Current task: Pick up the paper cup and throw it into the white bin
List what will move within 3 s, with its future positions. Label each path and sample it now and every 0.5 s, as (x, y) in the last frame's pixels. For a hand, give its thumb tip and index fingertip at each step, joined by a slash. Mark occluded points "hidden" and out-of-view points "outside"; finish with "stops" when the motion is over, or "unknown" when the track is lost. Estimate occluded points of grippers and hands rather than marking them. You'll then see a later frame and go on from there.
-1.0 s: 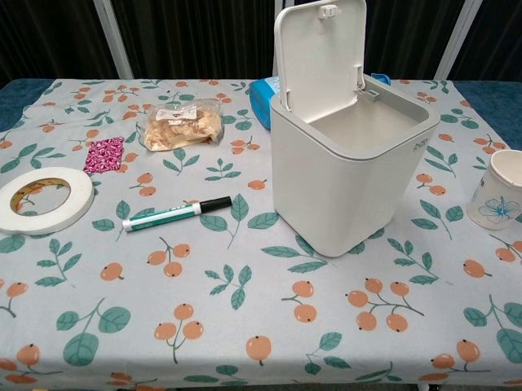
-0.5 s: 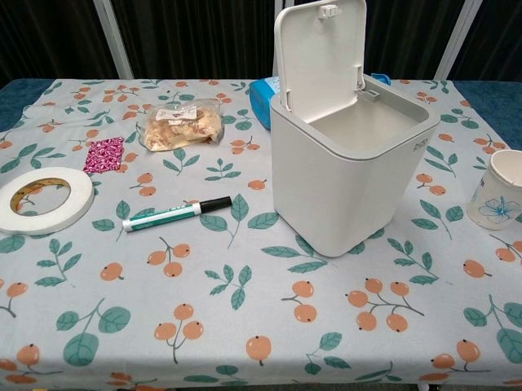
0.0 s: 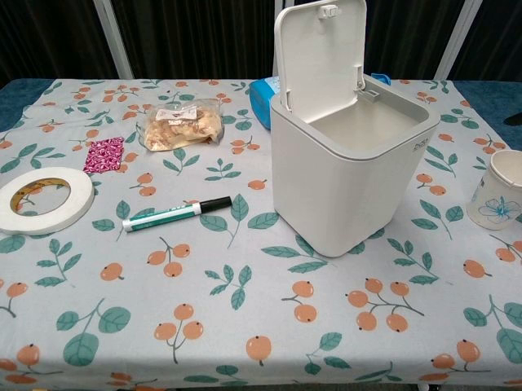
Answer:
white paper cup with blue flower: (500, 190) (499, 187) (505, 175) (502, 72) (417, 42) hidden hidden
black robot hand: (520, 191)/(504, 121) (505, 207)/(467, 135) (514, 185)/(483, 142) outside (420, 43)/(408, 8) (405, 90)/(416, 24) outside

